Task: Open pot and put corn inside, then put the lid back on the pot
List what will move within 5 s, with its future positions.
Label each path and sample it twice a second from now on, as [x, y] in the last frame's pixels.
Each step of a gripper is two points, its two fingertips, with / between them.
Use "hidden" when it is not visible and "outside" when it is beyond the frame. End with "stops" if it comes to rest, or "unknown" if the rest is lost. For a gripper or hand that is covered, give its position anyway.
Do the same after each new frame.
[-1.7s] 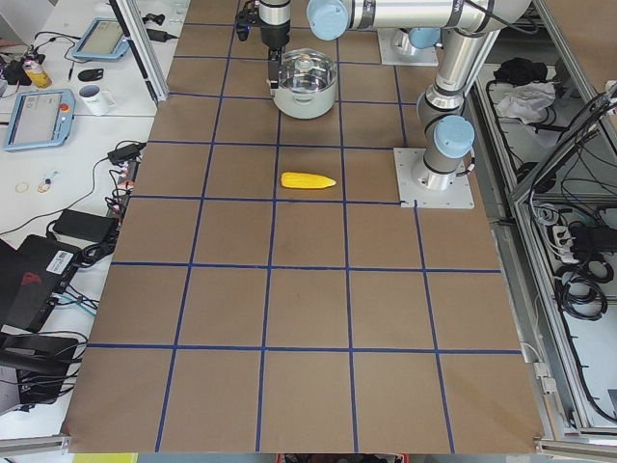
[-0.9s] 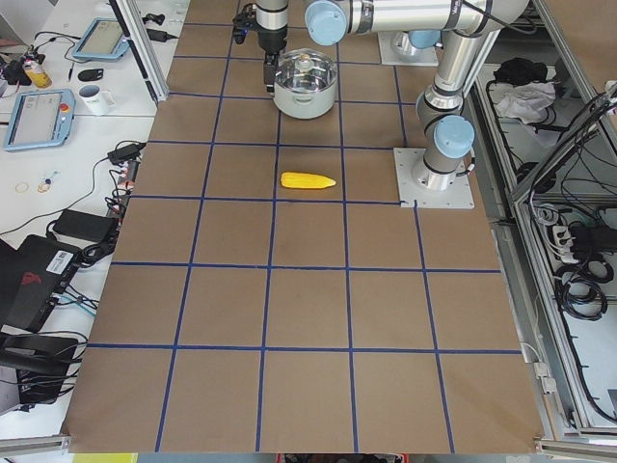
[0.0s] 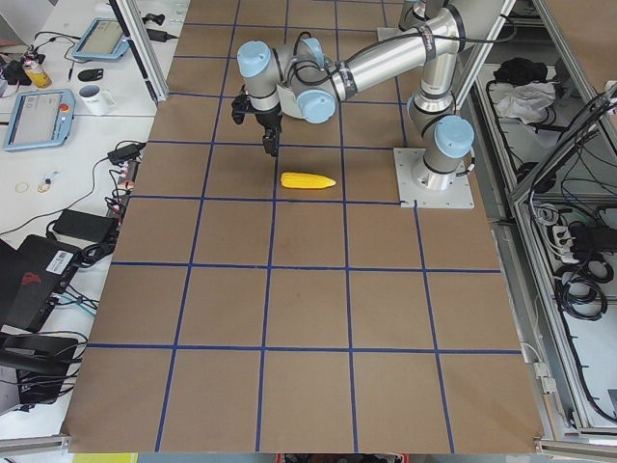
yellow corn cob: [308, 180] [308, 180] [308, 180] [307, 180] [307, 179] [304, 166] [299, 145] [295, 127] [294, 122] [293, 117] [293, 109]
robot's left gripper: [276, 155]/[279, 133] [285, 172]/[287, 151] [292, 184]/[294, 164] [294, 189]/[296, 169] [295, 185]/[296, 175] [297, 175]/[297, 165] [287, 144]/[287, 137] [283, 128]/[283, 121] [282, 119]/[282, 112] [281, 118]/[282, 111] [280, 113]/[281, 106]
robot's right gripper: outside outside outside outside outside [292, 2]/outside [292, 46]/[295, 32] [296, 65]/[299, 50] [298, 67]/[300, 52] [300, 68]/[302, 54] [301, 67]/[302, 58]

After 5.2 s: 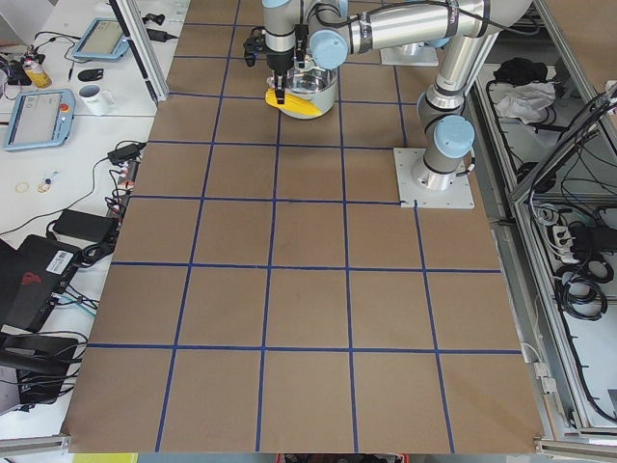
yellow corn cob: [293, 103] [300, 93] [307, 82] [313, 72] [311, 71] [309, 70] [306, 72] [304, 78] [301, 85] stops
glass pot lid: [305, 69] [299, 48] [293, 26] [288, 6] stops
robot's left gripper: [281, 105]/[281, 98] [288, 93]/[288, 86] [301, 86]/[302, 79] [301, 73]/[303, 66] [300, 63]/[302, 56] [297, 69]/[299, 63] [293, 71]/[297, 62] [280, 68]/[288, 52] [258, 77]/[265, 60] [251, 89]/[256, 71] [251, 85]/[256, 66]
robot's right gripper: [301, 67]/[302, 58] [298, 52]/[300, 44] [294, 30]/[296, 22] outside outside stops

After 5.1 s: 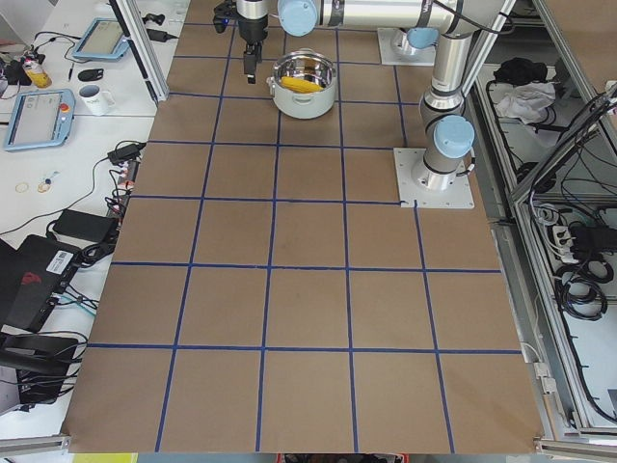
glass pot lid: [289, 8] [297, 30] [302, 50] [305, 61] [305, 66] stops
robot's right gripper: outside [292, 19]/[294, 11] [297, 45]/[299, 37] [301, 56]/[302, 48] [301, 61]/[302, 52] stops

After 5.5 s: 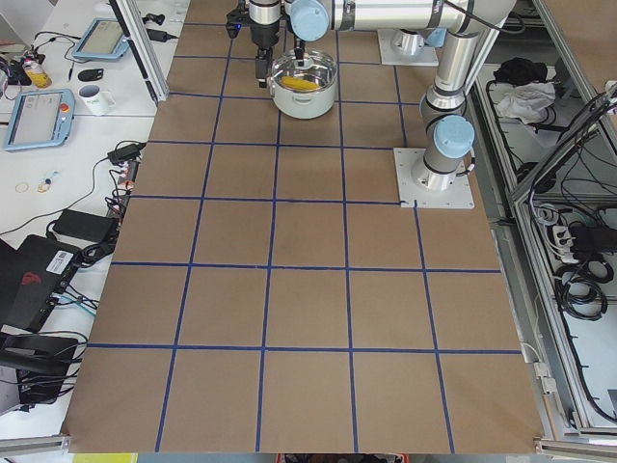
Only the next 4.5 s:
robot's left gripper: [263, 88]/[268, 70] [264, 89]/[268, 70] [265, 90]/[270, 72] [267, 92]/[272, 74] [267, 92]/[272, 74] [267, 92]/[272, 74] [268, 88]/[273, 70] [277, 79]/[282, 61] stops
robot's right gripper: [300, 65]/[301, 56] [301, 65]/[302, 57] [301, 66]/[302, 58] [300, 67]/[302, 56] [298, 59]/[300, 43] [297, 26]/[299, 12] outside outside stops

